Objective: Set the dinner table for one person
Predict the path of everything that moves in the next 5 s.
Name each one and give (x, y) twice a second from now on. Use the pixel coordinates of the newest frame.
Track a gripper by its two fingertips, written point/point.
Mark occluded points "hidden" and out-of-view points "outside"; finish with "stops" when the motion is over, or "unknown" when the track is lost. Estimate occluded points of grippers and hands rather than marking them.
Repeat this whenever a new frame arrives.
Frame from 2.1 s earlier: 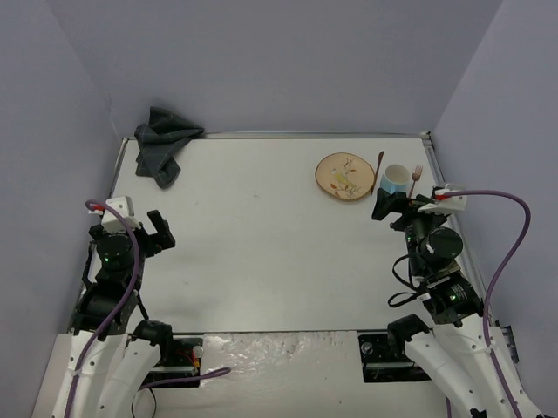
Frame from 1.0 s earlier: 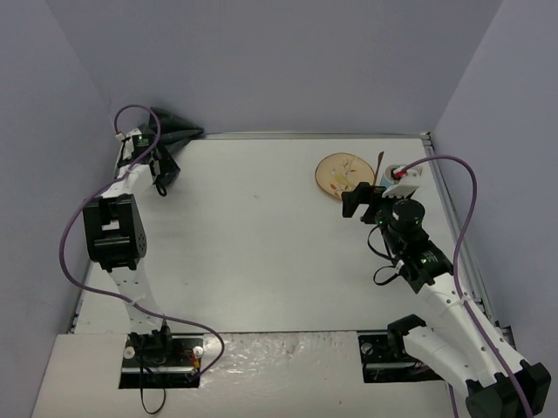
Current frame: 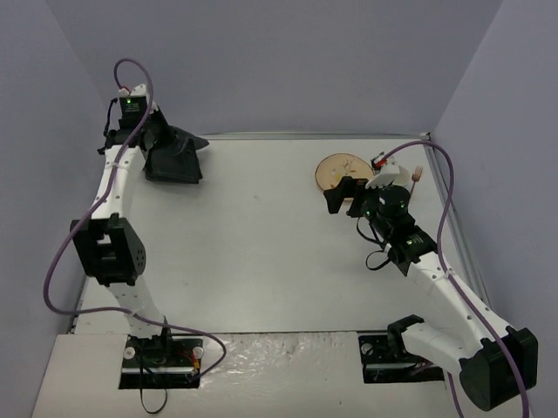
dark checked placemat: (173, 154) (234, 236) (234, 239) (234, 238) (232, 236) (231, 232) (230, 231) (229, 231) (230, 230) (231, 230) (234, 228)
robot's left gripper: (177, 138)/(178, 137) (215, 220)/(217, 220) (218, 229)/(219, 229) (219, 223)/(221, 223) (219, 223)/(220, 222) (217, 214)/(218, 214) (198, 190)/(226, 184) (219, 227)/(239, 227) (233, 234)/(252, 236) (232, 244)/(248, 246) (234, 246)/(235, 246)
robot's right gripper: (324, 192)/(354, 190) (300, 211)/(327, 204) (274, 244)/(294, 233) (260, 252)/(274, 242) (254, 251)/(264, 242) (262, 240)/(263, 239) (261, 233)/(262, 232) (261, 236)/(263, 235) (262, 235)/(264, 234) stops

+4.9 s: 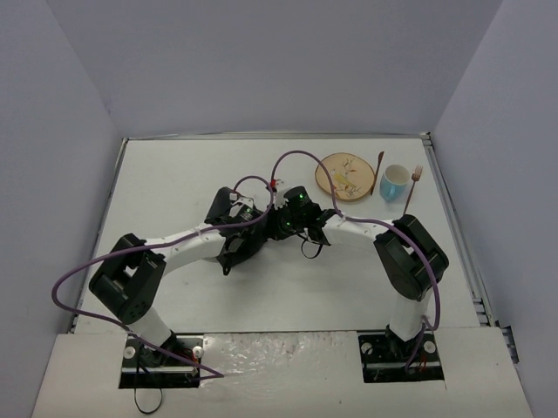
dark checked placemat: (232, 230) (245, 216) (221, 169) (228, 173) (224, 171) (223, 145) (225, 184) (228, 212) (229, 219) (230, 218) (231, 212)
robot's left gripper: (235, 247)/(238, 248) (211, 196)/(213, 196) (135, 137)/(137, 137) (116, 134)/(119, 134) (131, 127)/(133, 127) (132, 102)/(134, 102) (149, 214)/(151, 214) (148, 247)/(162, 240) (153, 245)/(174, 233) (168, 205)/(187, 196) (180, 195)/(198, 188)
robot's right gripper: (265, 233)/(266, 233) (275, 211)/(277, 210) (317, 136)/(319, 135) (327, 127)/(330, 126) (306, 124)/(308, 123) (305, 100)/(308, 99) (296, 212)/(298, 210) (301, 237)/(304, 235) (289, 235)/(302, 229) (273, 219)/(284, 215) (274, 216)/(285, 214)

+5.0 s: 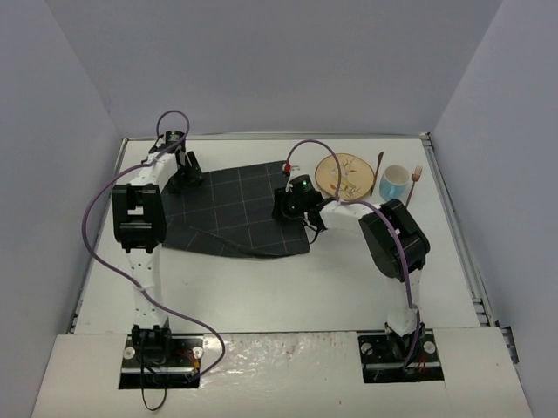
dark checked placemat: (231, 212) (232, 209) (232, 209) (231, 210) (230, 211) (229, 216) (228, 221) (227, 220) (219, 214) (202, 199) (194, 195)
robot's left gripper: (182, 192)/(199, 185) (182, 194)/(203, 188) (200, 216)/(217, 213) (197, 224)/(212, 222) (190, 233)/(205, 231) (184, 256)/(200, 253) (173, 262)/(195, 253) (176, 219)/(204, 208) (170, 205)/(197, 197) (154, 190)/(179, 181) (147, 187)/(172, 177)
robot's right gripper: (275, 215)/(286, 213) (276, 216)/(287, 213) (275, 216)/(284, 214) (275, 216)/(284, 214) (276, 215)/(284, 213) (277, 216)/(284, 214) (278, 216)/(288, 214) (279, 214)/(296, 209) (286, 209)/(305, 204) (293, 206)/(314, 200) (294, 206)/(314, 200)

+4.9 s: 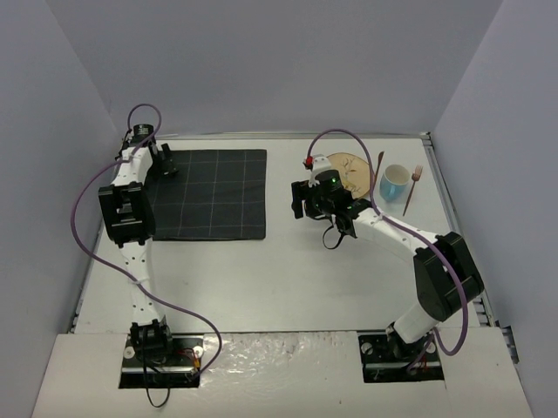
tan plate with bird pattern: (344, 177) (344, 177) (344, 177) (344, 177) (344, 177) (344, 177) (344, 177) (340, 180) (329, 189) (310, 204) (300, 210)
robot's left gripper: (147, 187)/(172, 178) (149, 184)/(174, 173) (163, 172)/(195, 164) (163, 228)/(195, 222) (162, 223)/(194, 217) (161, 223)/(193, 217) (160, 223)/(192, 217) (160, 223)/(192, 217) (173, 222)/(203, 215) (212, 219)/(240, 212) (248, 208)/(272, 199)
robot's right gripper: (294, 206)/(314, 200) (297, 197)/(324, 193) (328, 195)/(355, 204) (341, 200)/(362, 218) (350, 195)/(364, 216) (347, 186)/(356, 204) (348, 190)/(351, 201) (348, 198)/(349, 200) (341, 211)/(342, 213) (329, 220)/(330, 221) (321, 224)/(322, 225)

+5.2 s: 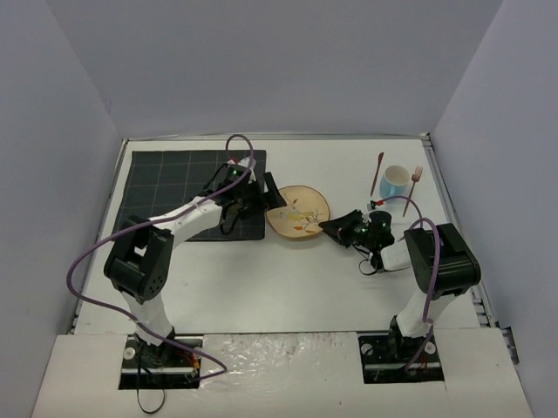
tan plate with bird pattern: (297, 212) (298, 210) (299, 207) (300, 202) (286, 191) (243, 178) (195, 176) (193, 182) (188, 180) (187, 183) (187, 187)
robot's left gripper: (262, 212)/(285, 203) (270, 219)/(290, 211) (275, 212)/(281, 209) (275, 209)/(277, 207) (267, 192)/(269, 191) (219, 185)/(220, 183) (171, 189)/(172, 187) (174, 195)/(175, 193) (169, 194)/(170, 192) (171, 198)/(172, 196) (168, 201)/(169, 199)
robot's right gripper: (320, 223)/(321, 225) (319, 223)/(320, 225) (320, 222)/(320, 224) (319, 219)/(320, 223) (315, 197)/(329, 206) (318, 203)/(336, 211) stops

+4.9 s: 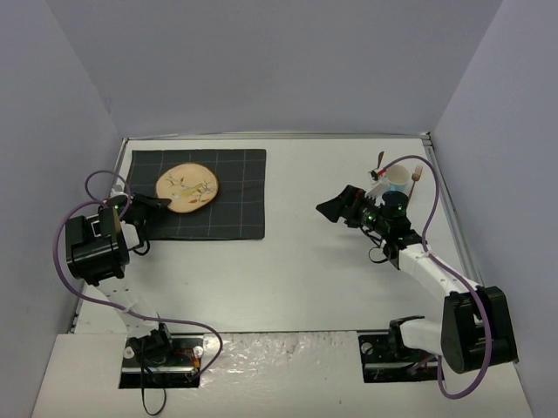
light blue mug: (395, 182) (395, 182) (395, 182) hidden hidden hidden hidden (392, 182) (372, 188) (326, 201) (295, 206)
robot's left gripper: (169, 201)/(169, 198) (169, 202)/(170, 197) (161, 210)/(168, 186) (129, 208)/(153, 186) (154, 212)/(185, 203) (154, 210)/(185, 201) (154, 210)/(185, 201) (154, 210)/(186, 201) (156, 210)/(187, 202) (157, 211)/(188, 203) (160, 211)/(191, 203)
robot's right gripper: (318, 206)/(337, 210) (318, 207)/(337, 210) (323, 206)/(345, 209) (358, 192)/(390, 201) (376, 189)/(404, 200) (381, 192)/(401, 199) (384, 189)/(396, 193) (388, 192)/(392, 193) (371, 194)/(375, 194) (324, 203)/(328, 202) (295, 216)/(299, 215)

